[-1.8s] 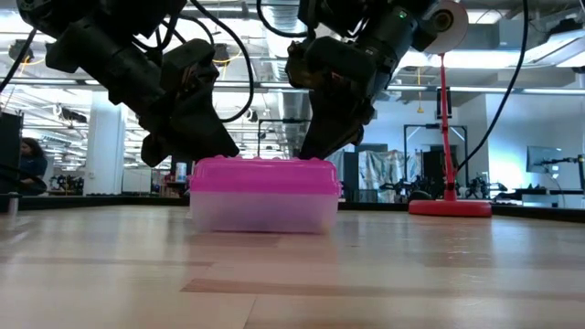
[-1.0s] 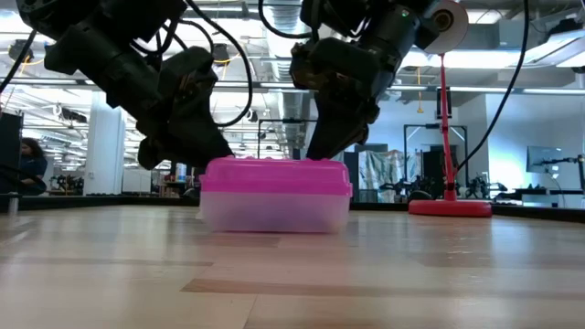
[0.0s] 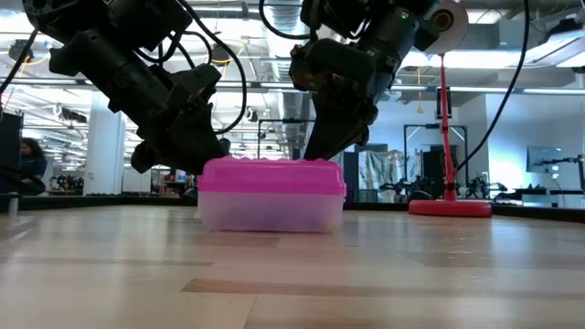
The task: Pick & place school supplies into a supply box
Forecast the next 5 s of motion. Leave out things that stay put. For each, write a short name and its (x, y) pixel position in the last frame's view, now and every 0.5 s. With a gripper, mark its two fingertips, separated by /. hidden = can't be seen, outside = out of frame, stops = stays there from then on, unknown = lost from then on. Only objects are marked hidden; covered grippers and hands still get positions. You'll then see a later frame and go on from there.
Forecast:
pink-lidded plastic supply box: (271, 195) (273, 195) (276, 195) (278, 196) (295, 196) (298, 196) (298, 196) (298, 196) (294, 196) (290, 196) (285, 196)
robot's right gripper: (311, 181)/(311, 181) (314, 184)/(314, 184) (316, 186)/(316, 186) (316, 186)/(316, 186) (320, 169)/(320, 169) (338, 168)/(338, 168) (356, 172)/(356, 172) (360, 185)/(360, 185) (356, 183)/(356, 183) (351, 180)/(351, 180) (350, 179)/(350, 179)

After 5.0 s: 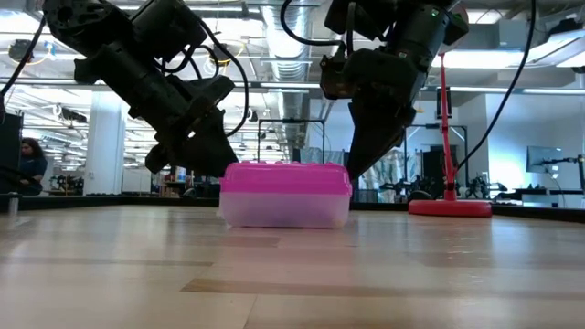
pink-lidded plastic supply box: (285, 196) (293, 196) (300, 196) (306, 196) (308, 196) (315, 196) stops
robot's left gripper: (232, 177)/(241, 170) (247, 187)/(256, 178) (243, 194)/(252, 186) (240, 196)/(248, 187) (243, 193)/(252, 184) (256, 102)/(263, 92) outside (192, 11)/outside (160, 56)/(158, 43) (157, 80)/(155, 66) (157, 86)/(156, 71)
robot's right gripper: (350, 179)/(350, 179) (356, 180)/(356, 180) (371, 188)/(371, 188) (369, 188)/(369, 188) (382, 175)/(382, 175) (374, 84)/(374, 84) outside (437, 18)/(437, 18) (462, 60)/(462, 60) (459, 92)/(459, 92) (458, 97)/(458, 97)

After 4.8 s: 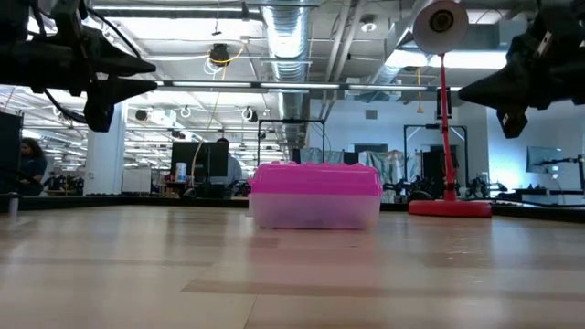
robot's left gripper: (157, 85)/(155, 70) (157, 89)/(157, 76) (152, 72)/(145, 61) (151, 77)/(143, 64) stops
robot's right gripper: (458, 96)/(458, 96) (457, 99)/(457, 99) (476, 92)/(476, 92) (471, 104)/(471, 104) stops

